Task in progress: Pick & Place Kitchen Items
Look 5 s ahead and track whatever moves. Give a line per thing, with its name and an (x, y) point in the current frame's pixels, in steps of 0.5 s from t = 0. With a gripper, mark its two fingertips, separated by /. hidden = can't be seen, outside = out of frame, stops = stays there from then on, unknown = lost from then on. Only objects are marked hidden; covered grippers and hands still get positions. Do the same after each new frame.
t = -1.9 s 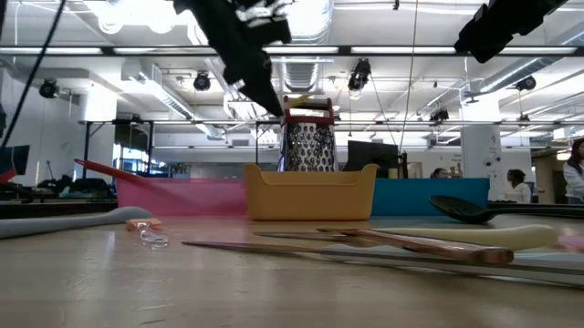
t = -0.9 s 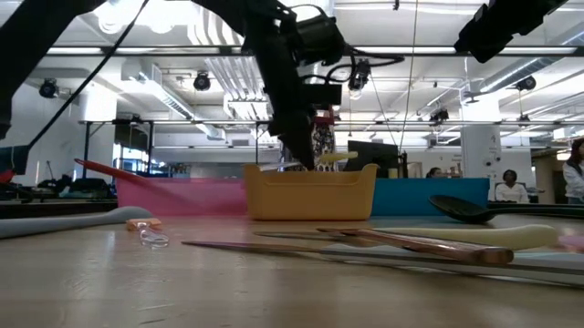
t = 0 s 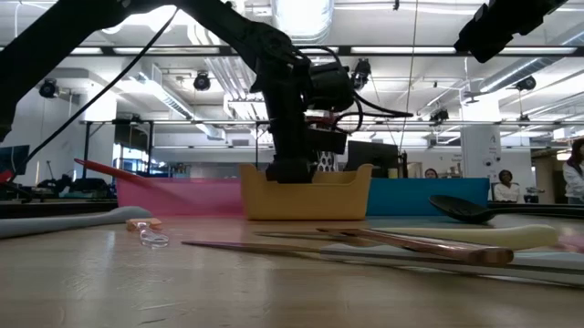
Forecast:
robot's left gripper: (294, 197)/(293, 198) (294, 196)/(293, 198) (302, 176)/(301, 179) (296, 132)/(296, 131) (284, 49)/(284, 47) outside (218, 5)/(215, 1) (197, 26)/(195, 20) (177, 34)/(174, 27) stops
robot's right gripper: (457, 49)/(457, 50) (457, 49)/(457, 50) (457, 49)/(457, 50) (457, 49)/(457, 50) (457, 49)/(457, 50) (457, 49)/(457, 50) (436, 16)/(436, 16) outside (329, 61)/(329, 61) (314, 85)/(311, 83) (358, 118)/(326, 112)

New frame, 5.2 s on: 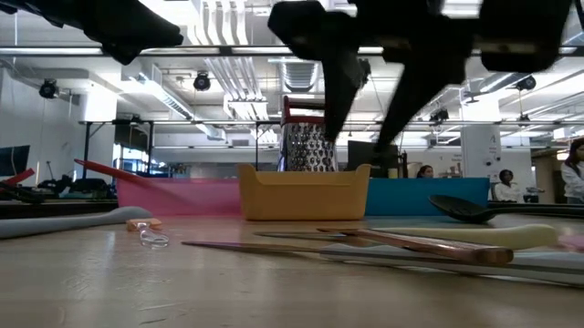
copper butter knife: (420, 245) (420, 245) (409, 245) (397, 245) (381, 244) (357, 224) (340, 148) (361, 77) (390, 82) (402, 119) (403, 151)
knife with cream handle: (415, 237) (415, 237) (423, 237) (432, 237) (443, 237) (452, 239) stops
knife with white handle: (401, 258) (401, 258) (398, 258) (395, 257) (389, 257) (383, 257) stops
robot's right gripper: (377, 156)/(334, 146) (408, 201)/(356, 188) (404, 227)/(354, 213) (410, 257)/(357, 240) (390, 252)/(380, 249) (390, 247)/(385, 245) (353, 155)/(351, 155) (354, 63)/(354, 63) (376, 70)/(376, 70) (383, 115)/(383, 114) (387, 146)/(387, 146)

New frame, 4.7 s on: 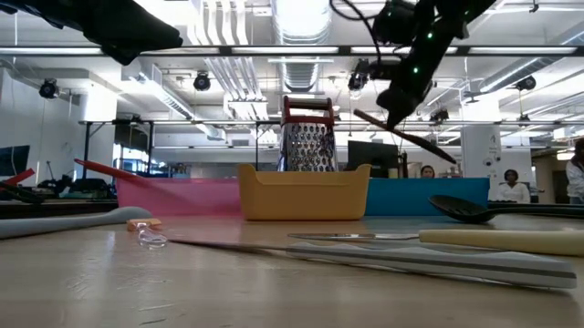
copper butter knife: (405, 136) (401, 164) hidden hidden hidden hidden hidden hidden hidden hidden hidden
robot's right gripper: (387, 129)/(387, 129) (383, 159)/(383, 159) (394, 185)/(394, 184) (399, 200)/(399, 200) (398, 199)/(399, 199) (397, 194)/(399, 188) (397, 148)/(404, 143) (411, 97)/(416, 98) (437, 94)/(438, 97) (482, 99)/(490, 106) (512, 130)/(528, 135)

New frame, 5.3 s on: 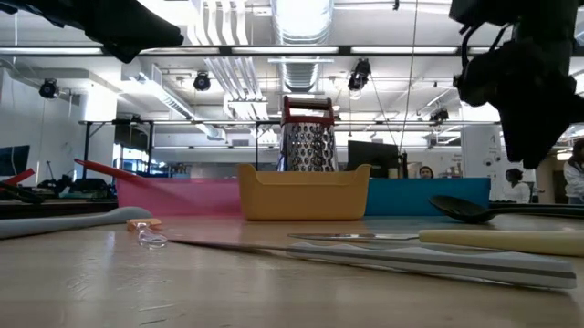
black serving spoon: (507, 210) (503, 208) (498, 205) (494, 202) (492, 176) (490, 125) (484, 100) (456, 82) (429, 49) (406, 20) (398, 13)
robot's left gripper: (177, 36)/(174, 30) (177, 36)/(174, 30) (177, 37)/(174, 31) (178, 37)/(174, 31) (178, 38)/(174, 32) (178, 37)/(175, 31) (178, 37)/(175, 31) (178, 38)/(175, 32) (203, 17)/(200, 11) outside (297, 7)/outside
robot's right gripper: (515, 165)/(530, 171) (507, 195)/(529, 204) (517, 246)/(531, 244) (492, 218)/(497, 219) (478, 191)/(483, 194) (455, 128)/(458, 132) (444, 86)/(447, 91) (417, 20)/(419, 25) outside outside outside

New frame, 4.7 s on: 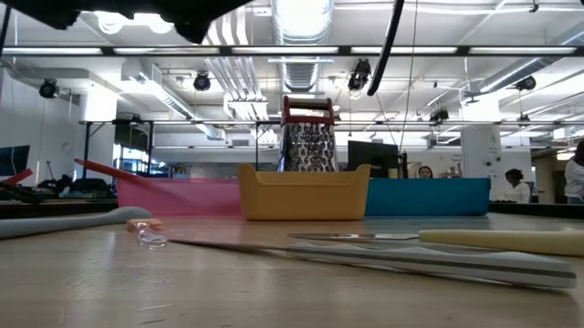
black serving spoon: (397, 13) (398, 13) (400, 13) (399, 16) (394, 22) (387, 28) (356, 32) (292, 31) (227, 30) (183, 46) (174, 87)
robot's left gripper: outside (324, 8)/outside (362, 2)/outside outside outside outside (353, 3)/outside outside (199, 15)/(201, 16) (167, 60)/(169, 63) (150, 88)/(149, 92)

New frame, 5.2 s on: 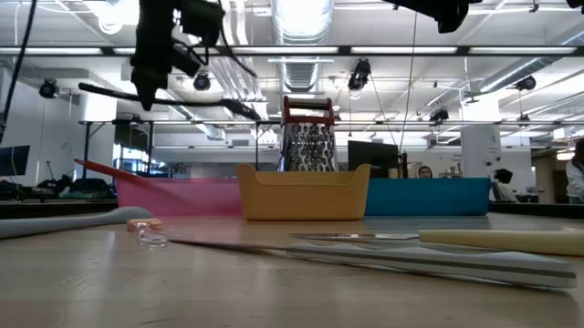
black serving spoon: (171, 102) (161, 138) (150, 164) (146, 181) stops
robot's left gripper: (146, 101)/(145, 104) (137, 130)/(136, 133) (126, 162)/(123, 165) (123, 159)/(117, 166) (129, 145)/(122, 155) (148, 114)/(150, 122) (170, 71)/(179, 71) (193, 37)/(196, 29) (183, 43)/(184, 36) (164, 95)/(146, 100) (159, 149)/(137, 151)

